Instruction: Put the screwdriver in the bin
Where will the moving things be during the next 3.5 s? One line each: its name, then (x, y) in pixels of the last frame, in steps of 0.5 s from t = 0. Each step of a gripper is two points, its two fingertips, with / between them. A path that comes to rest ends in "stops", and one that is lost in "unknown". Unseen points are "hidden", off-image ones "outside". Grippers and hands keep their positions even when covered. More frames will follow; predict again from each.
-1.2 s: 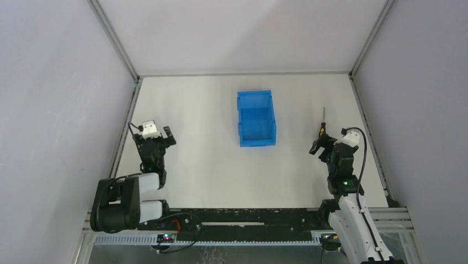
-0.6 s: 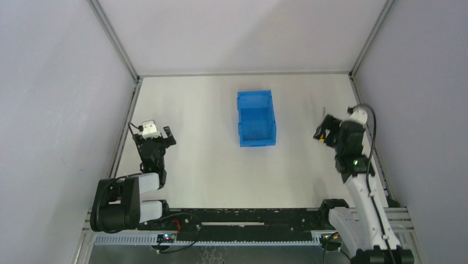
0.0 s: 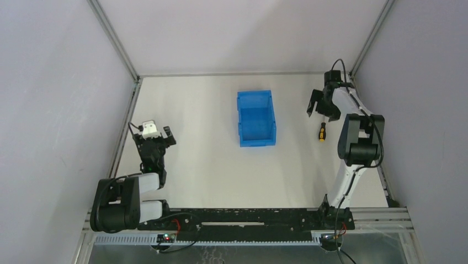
black and yellow screwdriver: (322, 126) (321, 118) (320, 108) (278, 104) (260, 123) (260, 125) stops
right gripper: (309, 115)/(328, 121) (311, 117)/(325, 121) (315, 115)/(321, 117) (277, 112)/(283, 111) (260, 129)/(266, 126) (280, 126)/(289, 126) (304, 121)/(318, 124) (323, 117)/(341, 123)

